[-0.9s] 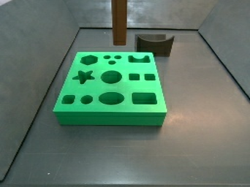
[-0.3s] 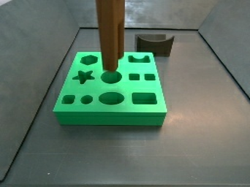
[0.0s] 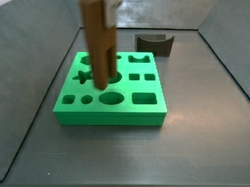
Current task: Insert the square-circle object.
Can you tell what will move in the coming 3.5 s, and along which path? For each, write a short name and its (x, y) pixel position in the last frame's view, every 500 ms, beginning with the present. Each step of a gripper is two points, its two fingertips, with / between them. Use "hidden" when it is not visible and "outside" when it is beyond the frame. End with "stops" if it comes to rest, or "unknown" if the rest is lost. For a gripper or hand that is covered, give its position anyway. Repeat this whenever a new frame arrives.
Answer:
brown two-legged square-circle peg: (100, 43) (77, 51) (58, 52) (60, 58) (62, 63) (67, 72) (70, 79) (72, 82)
gripper: (113, 21)/(93, 17) (86, 38)/(69, 32) (63, 41)/(52, 33) (60, 50)/(57, 40) (56, 56)/(60, 44) (60, 71)/(68, 59) (62, 80)/(70, 67) (67, 86)/(74, 73)

